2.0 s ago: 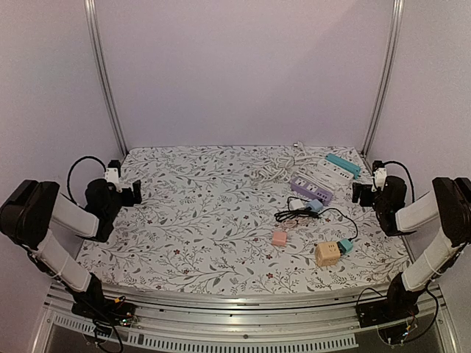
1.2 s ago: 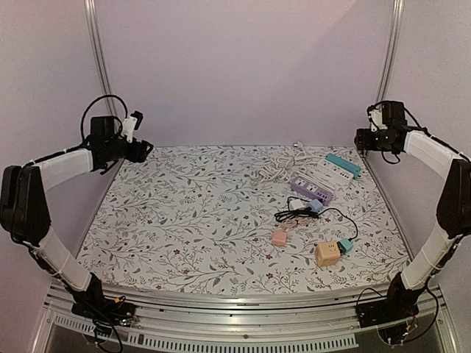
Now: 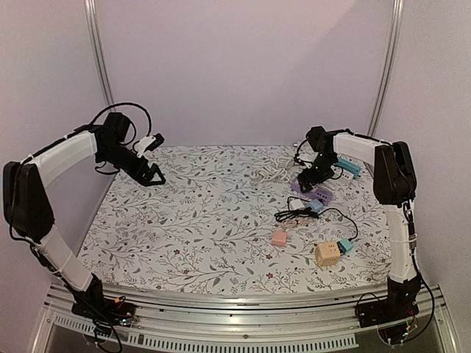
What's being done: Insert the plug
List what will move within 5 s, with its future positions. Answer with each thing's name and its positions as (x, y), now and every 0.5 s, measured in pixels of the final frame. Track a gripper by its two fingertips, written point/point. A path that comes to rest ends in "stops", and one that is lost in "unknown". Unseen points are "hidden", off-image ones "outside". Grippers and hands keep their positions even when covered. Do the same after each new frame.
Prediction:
purple power strip: (311, 190) (311, 191) (305, 196) (290, 164) (227, 204) (225, 240) (236, 247) (238, 248) stops
light blue charger with bundled black cable: (314, 206) (314, 207) (310, 214) stops
robot's left gripper: (150, 172)/(165, 182) (151, 171)/(165, 182) (150, 171)/(165, 182) (144, 164)/(160, 178) (121, 152)/(138, 167) (117, 160)/(134, 175) (120, 161)/(137, 176) (126, 163)/(142, 178) (129, 164)/(144, 180) stops
robot's right gripper: (302, 192)/(318, 182) (304, 196)/(315, 185) (299, 201)/(305, 194) (288, 168)/(295, 159) (217, 202)/(218, 185) (222, 245)/(223, 230) (231, 259)/(234, 231) (298, 203)/(326, 188) (319, 240)/(348, 231) (316, 253)/(338, 247) (316, 253)/(334, 248)

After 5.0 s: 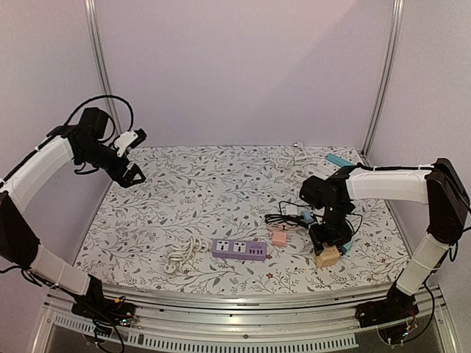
beige cube plug adapter: (327, 255) (292, 209) (265, 165) (259, 165) (258, 166) (254, 170) (226, 192) (220, 229) (225, 232) stops
robot's left gripper: (129, 164)/(145, 180) (146, 149)/(158, 173) (214, 143)/(210, 193) (249, 141)/(253, 186) (255, 145)/(257, 182) (255, 150)/(257, 176) (225, 176)/(227, 195) (219, 218)/(215, 236) (226, 220)/(223, 237) (223, 220)/(221, 236) (222, 219)/(221, 236)
robot's right gripper: (317, 254)/(334, 248) (282, 199)/(298, 203) (261, 154)/(272, 167) (258, 155)/(268, 167) (257, 156)/(267, 167) (257, 159)/(267, 170) (266, 174)/(285, 184) (274, 199)/(296, 201) (271, 213)/(293, 211) stops

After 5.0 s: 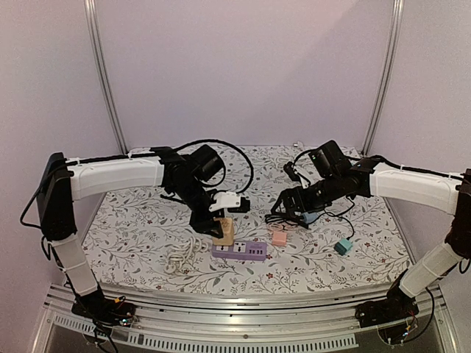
purple power strip: (239, 250) (239, 250) (239, 249) (243, 249) (247, 248) stops
beige cube plug adapter: (223, 232) (221, 235) (221, 236) (226, 238) (230, 237) (230, 237) (231, 238) stops
robot's left gripper: (222, 219)/(221, 236) (220, 223)/(218, 239) (220, 225)/(219, 241) (224, 232)/(223, 249) (227, 231)/(226, 248) (228, 233)/(227, 250) (229, 233)/(229, 250) (230, 233)/(230, 251) (226, 237)/(225, 266) (227, 225)/(226, 254) (186, 179)/(190, 206)
robot's right gripper: (273, 212)/(294, 209) (273, 212)/(294, 209) (273, 212)/(294, 209) (274, 216)/(295, 213) (276, 214)/(298, 211) (277, 213)/(299, 210) (278, 209)/(300, 206) (279, 209)/(300, 205) (280, 207)/(302, 203) (281, 204)/(303, 200) (270, 211)/(285, 195)

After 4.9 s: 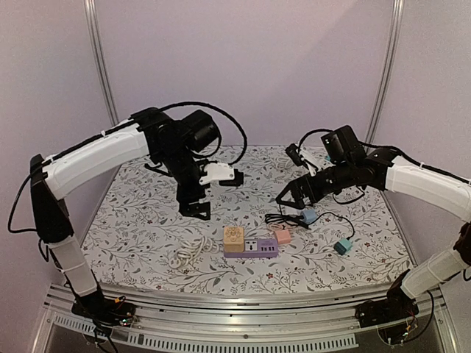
purple power strip: (251, 248) (251, 248) (250, 246) (231, 211) (233, 202) stops
beige cube plug adapter: (234, 239) (234, 239) (233, 238) (217, 198) (219, 188) stops
white power strip: (335, 171) (335, 171) (335, 171) (335, 171) hidden (335, 171) (335, 171) (335, 172) (334, 173) (320, 139) (262, 105)
robot's left gripper: (207, 189)/(207, 219) (142, 186)/(152, 210) (132, 194)/(146, 213) (132, 189)/(146, 207) (133, 187)/(147, 205) (134, 186)/(148, 203) (141, 183)/(155, 198) (146, 181)/(159, 195) (146, 182)/(159, 195) (140, 177)/(154, 193) (128, 172)/(143, 189)
robot's right gripper: (276, 202)/(294, 192) (260, 266)/(257, 237) (259, 252)/(259, 240) (237, 216)/(243, 205) (234, 208)/(248, 189) (320, 142)/(336, 136) (334, 181)/(350, 175) (332, 176)/(349, 170) (334, 184)/(342, 181) (323, 153)/(332, 149) (272, 120)/(281, 111)

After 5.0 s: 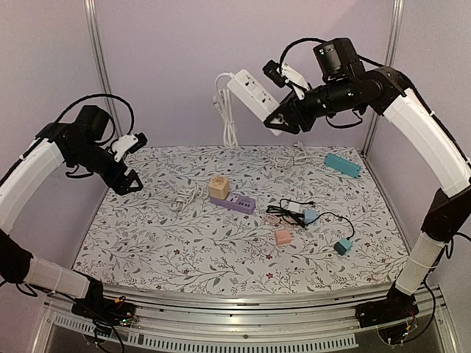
white power strip: (258, 102) (210, 191) (222, 237) (248, 249) (252, 243) (252, 243) (253, 244) (255, 247) stops
robot's left gripper: (126, 171)/(141, 188) (115, 166)/(133, 182) (121, 168)/(137, 184) (125, 174)/(139, 190) (142, 183)/(151, 198) (182, 204)/(189, 217) (190, 219)/(193, 224) (179, 245)/(179, 246) (172, 251)/(173, 256) (171, 225)/(174, 240) (170, 223)/(173, 238)
robot's right gripper: (267, 123)/(276, 113) (205, 210)/(210, 198) (241, 261)/(245, 248) (263, 270)/(261, 244) (260, 227)/(269, 200) (252, 219)/(269, 211) (255, 213)/(273, 205) (270, 199)/(295, 193) (298, 192)/(324, 191) (297, 200)/(319, 190) (308, 214)/(316, 196)

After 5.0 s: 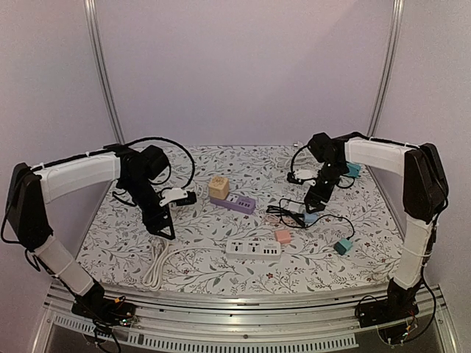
light blue charger with bundled black cable: (311, 215) (311, 216) (312, 208) (289, 163) (274, 141) (272, 140) (289, 131) (291, 130) (290, 135) (311, 167) (342, 166)
teal charger with black cable: (343, 246) (343, 246) (343, 246) (321, 243) (292, 237) (288, 236) (290, 235) (289, 235) (289, 235) (281, 223) (242, 195)
pink plug adapter: (283, 237) (283, 237) (283, 237) (283, 237) (273, 235) stops
robot's left gripper: (170, 223)/(173, 238) (172, 220)/(175, 234) (168, 218)/(173, 233) (173, 120)/(181, 149) (243, 130)/(261, 148) (248, 148)/(262, 165) (262, 163)/(273, 186) (277, 159)/(287, 175) (284, 157)/(286, 159) (276, 147)/(276, 147) (268, 118)/(269, 119)
robot's right gripper: (308, 212)/(316, 195) (309, 225)/(312, 211) (309, 219)/(311, 211) (286, 170)/(293, 158) (268, 146)/(282, 139) (266, 149)/(279, 141) (282, 137)/(295, 133) (283, 138)/(296, 134) (280, 142)/(293, 138) (305, 174)/(317, 169) (340, 172)/(352, 168)

